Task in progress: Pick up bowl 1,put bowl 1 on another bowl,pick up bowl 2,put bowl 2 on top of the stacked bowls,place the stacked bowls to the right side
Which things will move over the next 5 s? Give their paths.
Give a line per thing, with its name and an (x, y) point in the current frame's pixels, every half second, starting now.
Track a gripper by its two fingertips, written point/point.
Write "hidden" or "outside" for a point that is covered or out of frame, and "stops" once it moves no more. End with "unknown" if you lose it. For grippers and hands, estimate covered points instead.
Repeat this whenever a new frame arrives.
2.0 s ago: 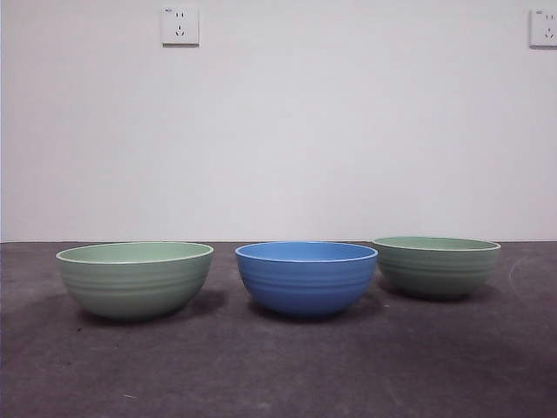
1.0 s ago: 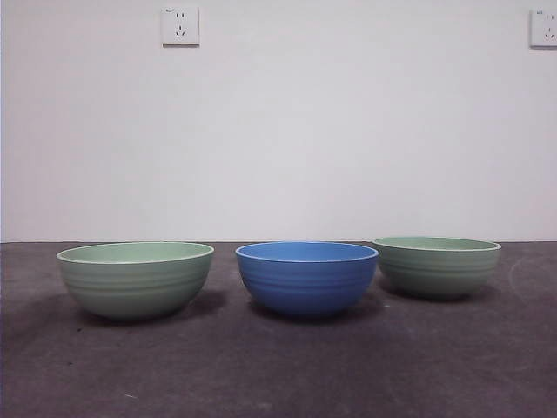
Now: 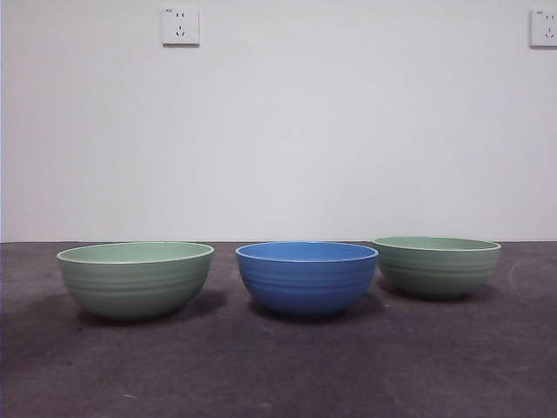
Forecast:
green bowl: (437, 267) (437, 267) (437, 267) (437, 267) (437, 267) (437, 267) (426, 255) (343, 193) (309, 254) (307, 259) (307, 259)
right gripper: outside (536, 42)/(555, 65) (504, 104)/(555, 126) (461, 181)/(540, 201) (451, 227)/(513, 241) (468, 246)/(497, 251) (475, 241)/(482, 242) (391, 180)/(398, 180) (356, 237)/(368, 237) (355, 187)/(392, 193) (419, 10)/(459, 30)

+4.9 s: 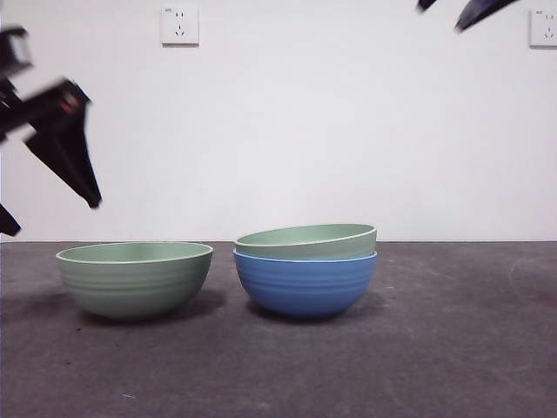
green bowl: (307, 259) (307, 259) (307, 259) (307, 259) (309, 261) (308, 262) (307, 262) (307, 262) (307, 262) (310, 262) (316, 215)
green bowl: (136, 280) (136, 280) (143, 252) (235, 147) (301, 205) (307, 241) (305, 243) (305, 243) (305, 243) (309, 242) (315, 196)
blue bowl: (307, 278) (307, 278) (307, 278) (307, 278) (307, 278) (307, 278) (307, 278) (307, 278) (307, 278) (309, 278) (316, 230)
left gripper: (17, 233)/(96, 207) (50, 269)/(115, 258) (77, 238)/(99, 233) (173, 139)/(183, 135) (239, 197)/(249, 194) (244, 232)/(278, 224) (220, 127)/(264, 108) outside outside outside outside
right gripper: (419, 10)/(459, 30) outside outside outside outside (487, 0)/(539, 3) (447, 28)/(505, 48) (358, 152)/(431, 177) (324, 240)/(400, 270) (353, 256)/(376, 276) (361, 209)/(380, 220)

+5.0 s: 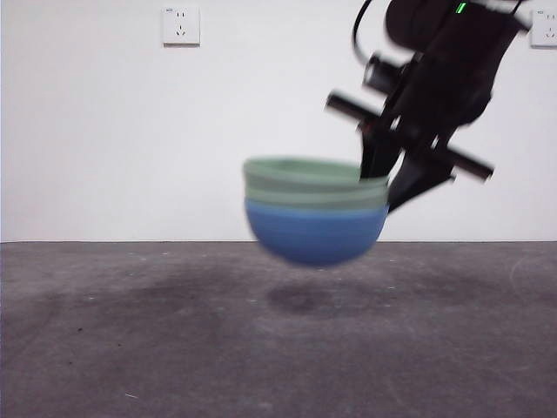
green bowl: (316, 213) (433, 231) (442, 253) (446, 255) stops
green bowl: (315, 194) (432, 215) (441, 237) (446, 239) stops
blue bowl: (316, 228) (434, 247) (442, 269) (446, 271) stops
right gripper: (361, 207)/(380, 218) (478, 225)/(495, 232) (486, 246)/(506, 254) (492, 244)/(524, 257) outside outside outside outside outside outside outside

